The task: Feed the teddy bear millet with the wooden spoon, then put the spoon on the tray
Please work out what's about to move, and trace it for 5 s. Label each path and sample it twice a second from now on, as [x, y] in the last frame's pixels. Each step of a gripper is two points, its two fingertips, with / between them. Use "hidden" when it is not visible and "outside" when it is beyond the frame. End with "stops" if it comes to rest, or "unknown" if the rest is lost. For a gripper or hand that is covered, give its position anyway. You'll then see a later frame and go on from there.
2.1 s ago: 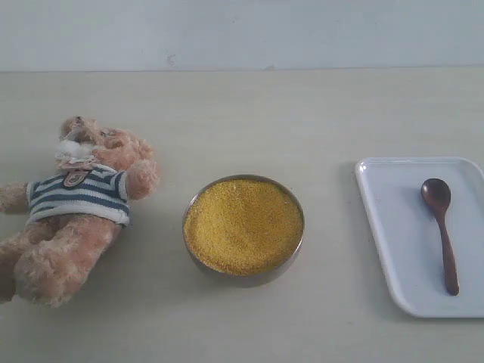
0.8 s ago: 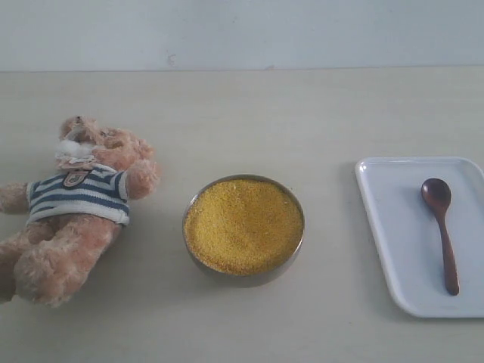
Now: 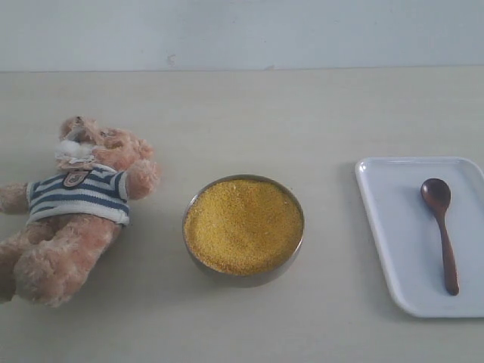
robot's right gripper: outside outside outside [459, 175]/[474, 174] [436, 198]/[476, 197] [435, 245]/[476, 247] [426, 240]/[466, 244] [425, 242]/[465, 246] [431, 247]/[460, 250] [430, 250]/[461, 253] [441, 252]/[450, 253]

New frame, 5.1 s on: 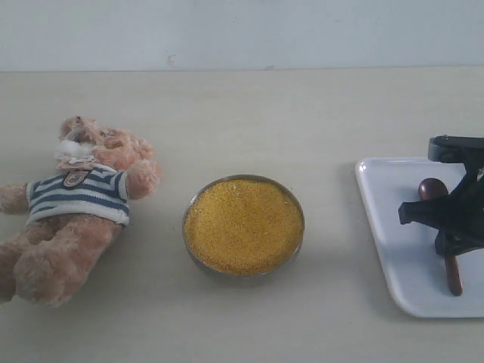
dark wooden spoon: [442, 232] [396, 203] [355, 200] [318, 218] [291, 200] [305, 191] [318, 203] [317, 204] [309, 206] [305, 205] [300, 214]
robot's right gripper: [441, 252]/[450, 252] [422, 210]/[430, 207] [352, 218]/[359, 211] [332, 233]/[337, 225] [311, 213]/[314, 204] [317, 194]/[320, 185] [338, 216]/[340, 207] [338, 213]/[341, 204] [327, 218]/[329, 209] [323, 210]/[325, 201] [320, 219]/[322, 210]

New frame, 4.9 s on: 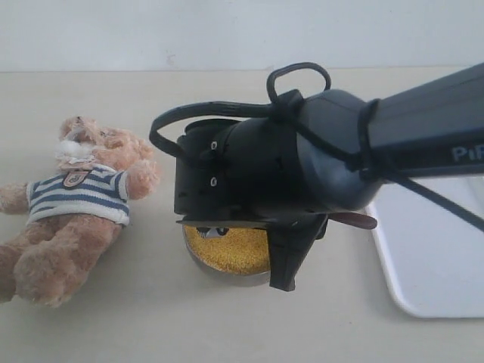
dark wooden spoon: [301, 213] [298, 220] [295, 228] [293, 234] [283, 231] [273, 227] [273, 225] [282, 225] [299, 235] [292, 228] [284, 220]
robot's right gripper: [320, 219]/[322, 210] [311, 228]/[312, 219] [310, 239]/[311, 229] [311, 245]/[313, 236] [311, 250]/[312, 240] [291, 243]/[293, 234] [291, 237]/[293, 228] [298, 234]/[301, 224] [317, 250]/[320, 241] [310, 243]/[313, 234] [300, 226]/[303, 217]

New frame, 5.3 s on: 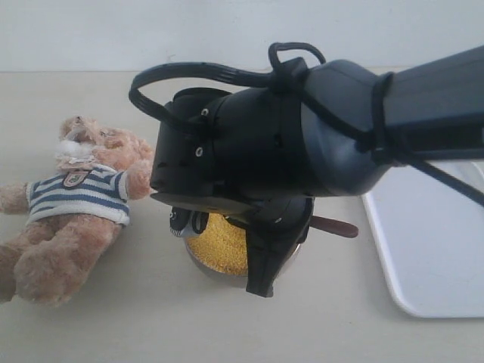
dark wooden spoon: [280, 216] [282, 206] [284, 194] [305, 219] [304, 225] [303, 234] [302, 244] [284, 242] [286, 232] [295, 244] [295, 253]
robot's right gripper: [300, 227]/[302, 217] [301, 223]/[302, 213] [305, 208]/[306, 198] [324, 231]/[325, 221] [323, 236]/[324, 226] [322, 251]/[323, 241] [321, 258]/[322, 248] [303, 257]/[305, 247] [302, 240]/[304, 231] [316, 259]/[318, 249] [315, 267]/[317, 257]

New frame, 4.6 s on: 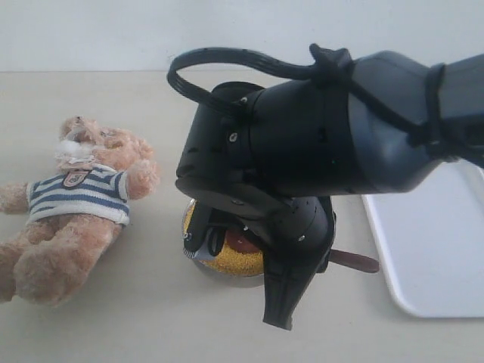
dark wooden spoon: [296, 247] [295, 254] [293, 256] [293, 256] [293, 256] [287, 248] [281, 240] [277, 238] [290, 249] [295, 261] [291, 265]
robot's right gripper: [316, 261]/[318, 251] [315, 270]/[317, 260] [314, 273]/[316, 263] [314, 273]/[316, 263] [314, 273]/[316, 263] [291, 265]/[294, 255] [300, 256]/[304, 247] [298, 253]/[302, 244] [316, 268]/[319, 259] [314, 275]/[318, 265] [313, 282]/[316, 272]

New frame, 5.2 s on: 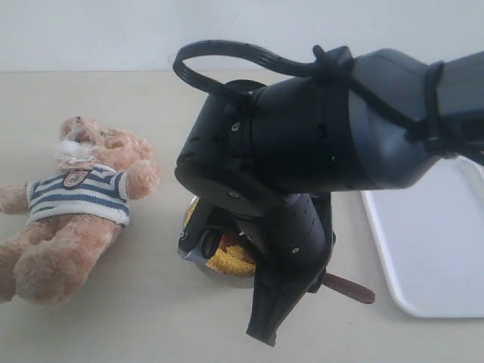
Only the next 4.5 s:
dark wooden spoon: [291, 265] [288, 254] [284, 242] [281, 230] [283, 229] stops
robot's left gripper: outside outside outside outside outside outside outside outside outside [35, 195]/[87, 182]
robot's right gripper: [312, 284]/[315, 274] [293, 271]/[297, 262] [296, 271]/[301, 263] [291, 254]/[298, 249] [293, 253]/[300, 247] [295, 251]/[302, 245] stops

